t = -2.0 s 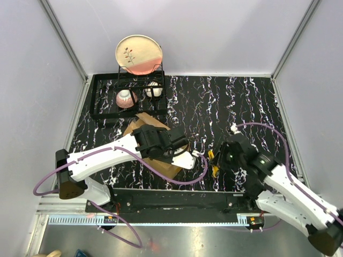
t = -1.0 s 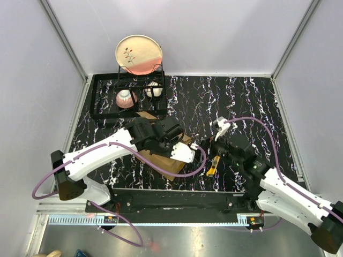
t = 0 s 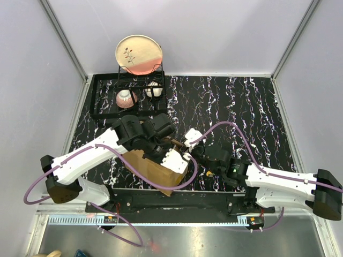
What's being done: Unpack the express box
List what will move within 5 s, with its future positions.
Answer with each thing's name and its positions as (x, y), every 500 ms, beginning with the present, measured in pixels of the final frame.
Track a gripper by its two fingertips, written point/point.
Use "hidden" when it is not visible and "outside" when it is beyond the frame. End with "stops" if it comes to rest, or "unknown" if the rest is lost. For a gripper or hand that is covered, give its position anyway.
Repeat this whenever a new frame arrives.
brown cardboard box: (154, 162) (157, 158) (165, 153) (168, 154) (169, 154) (170, 151) (168, 136) (166, 137) (160, 144) (168, 138) (161, 134)
robot's left gripper: (161, 157)/(161, 157) (167, 145)/(159, 159) (176, 146)/(168, 160) (171, 148)/(164, 161) (174, 145)/(167, 158) (173, 140)/(167, 152) (151, 117)/(154, 136) (159, 134)/(157, 154) (164, 145)/(156, 164) (153, 159)/(147, 176) (150, 156)/(150, 163)
robot's right gripper: (177, 145)/(182, 139) (180, 142)/(180, 142) (184, 140)/(184, 140) (186, 138)/(186, 138) (190, 140)/(190, 140) (191, 141)/(191, 141) (183, 131)/(183, 131) (182, 132)/(182, 132) (182, 133)/(182, 133) (187, 129)/(187, 129) (189, 132)/(190, 132)

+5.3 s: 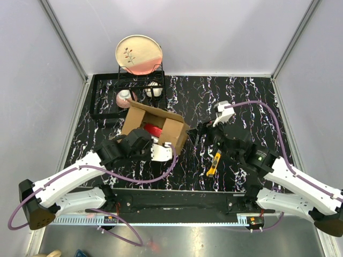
brown cardboard box: (155, 132) (158, 140) (165, 147) (169, 151) (169, 151) (169, 151) (167, 152) (165, 150) (168, 149) stops
slim red carton: (154, 131) hidden (163, 150) (167, 147) (168, 147) (169, 148) (167, 147) (167, 143) stops
silver and red carton: (151, 138) hidden hidden (161, 150) (162, 150) (162, 150) (161, 150) (161, 148) (162, 149) stops
robot's left gripper: (148, 148)/(148, 148) (149, 149)/(149, 149) (158, 150)/(158, 150) (160, 154)/(160, 154) (163, 152)/(163, 152) (162, 152)/(162, 152) (159, 153)/(159, 153) (163, 150)/(155, 154) (127, 102)/(139, 123) (149, 97)/(160, 116) (150, 115)/(160, 134)
robot's right gripper: (187, 130)/(202, 126) (188, 136)/(196, 132) (176, 137)/(176, 137) (166, 130)/(166, 130) (162, 141)/(172, 138) (162, 147)/(177, 141) (162, 121)/(162, 121) (149, 120)/(149, 120) (160, 140)/(160, 140) (157, 139)/(157, 139) (176, 141)/(176, 141)

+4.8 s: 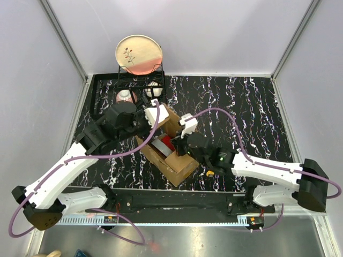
brown cardboard box: (168, 148) (169, 148) (168, 148) (166, 144) (164, 133) (163, 140) (167, 138) (166, 135) (164, 132) (163, 128) (162, 129)
slim red carton: (169, 143) (171, 144) (172, 145) (170, 139) (172, 124) (165, 132) hidden hidden hidden hidden hidden
silver and red carton: (163, 149) (164, 150) (164, 149) (162, 143) (165, 129) (158, 139) (162, 143) hidden hidden hidden hidden
robot's left gripper: (149, 112)/(159, 130) (160, 123)/(167, 144) (147, 116)/(155, 132) (150, 119)/(150, 119) (158, 110)/(158, 111) (158, 121)/(158, 121) (167, 126)/(167, 126) stops
robot's right gripper: (172, 140)/(172, 140) (178, 142)/(178, 142) (183, 144)/(183, 144) (183, 145)/(183, 145) (177, 133)/(177, 133) (166, 139)/(168, 138) (163, 137)/(178, 132) (161, 140)/(176, 133) (161, 130)/(175, 124) (152, 121)/(168, 115) (151, 122)/(158, 119)

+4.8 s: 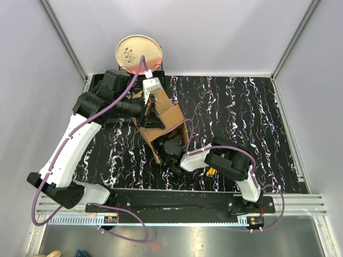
brown cardboard box: (161, 124) (165, 141) (174, 143) (169, 143) (166, 145) (159, 150) (156, 152) (158, 150) (160, 153) stops
slim red carton: hidden (156, 142) (180, 157) (242, 127) (220, 90) (220, 69) (229, 39) (230, 99) (231, 134) (227, 139) (225, 139)
silver and red carton: hidden hidden (166, 148) (161, 144) (160, 145) (154, 148) (151, 151) (152, 147) (158, 152) stops
robot's left gripper: (166, 127)/(166, 127) (163, 124)/(163, 124) (162, 115)/(162, 115) (156, 114)/(156, 114) (153, 117)/(153, 117) (144, 122)/(144, 122) (140, 124)/(140, 124) (143, 121)/(143, 121) (147, 124)/(147, 124) stops
robot's right gripper: (151, 118)/(159, 115) (157, 137)/(164, 132) (169, 151)/(177, 145) (224, 119)/(234, 118) (219, 93)/(228, 92) (241, 68)/(246, 65) (230, 39)/(237, 39) (223, 85)/(231, 84) (232, 141)/(240, 141) (224, 141)/(236, 141) (220, 127)/(231, 128)

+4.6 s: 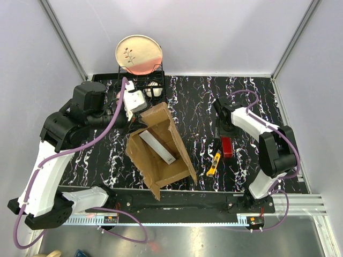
brown cardboard box: (160, 150) (162, 152) (162, 153) (163, 152) (163, 151) (162, 150) (163, 151) (163, 153) (157, 152) (153, 142) (156, 142)
silver and red carton: (158, 147) (156, 151) (155, 153) (155, 152) (154, 151) (154, 150) (156, 150) (157, 152) (152, 152) (153, 150) (158, 148)
robot's left gripper: (148, 124)/(148, 124) (147, 124)/(147, 124) (153, 123)/(153, 123) (152, 123)/(152, 123) (151, 123)/(151, 123) (151, 122)/(151, 122) (153, 124)/(153, 124) (153, 125)/(153, 125) (152, 127)/(152, 127) (159, 124)/(159, 124) (165, 124)/(165, 124)
robot's right gripper: (223, 140)/(236, 140) (208, 116)/(218, 115) (167, 136)/(177, 129) (159, 142)/(168, 136) (149, 151)/(159, 144) (153, 147)/(162, 142) (173, 139)/(182, 136) (154, 148)/(169, 140) (148, 157)/(163, 146) (142, 154)/(156, 144) (147, 143)/(151, 140)

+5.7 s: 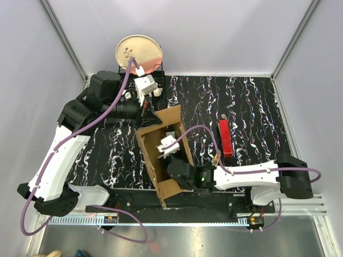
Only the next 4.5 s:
brown cardboard box: (165, 155) (163, 150) (161, 149) (167, 143) (173, 133) (170, 131) (171, 136) (175, 147) (169, 151) (160, 150)
silver and red carton: (173, 148) (167, 147) (166, 146) (169, 143) (171, 140) (163, 143) (158, 145) (167, 147) (216, 128) (247, 104)
robot's left gripper: (162, 121)/(162, 121) (160, 118)/(160, 118) (159, 117)/(159, 117) (162, 120)/(162, 120) (170, 122)/(170, 122) (171, 127)/(171, 127) (171, 128)/(171, 128) (168, 120)/(168, 121) (159, 119)/(159, 119) (154, 120)/(154, 120)
robot's right gripper: (164, 145)/(164, 145) (184, 143)/(184, 143) (162, 153)/(172, 149) (168, 150)/(186, 146) (167, 141)/(185, 137) (152, 136)/(170, 128) (157, 132)/(166, 128) (163, 146)/(163, 146) (215, 128)/(215, 128) (230, 125)/(231, 125)

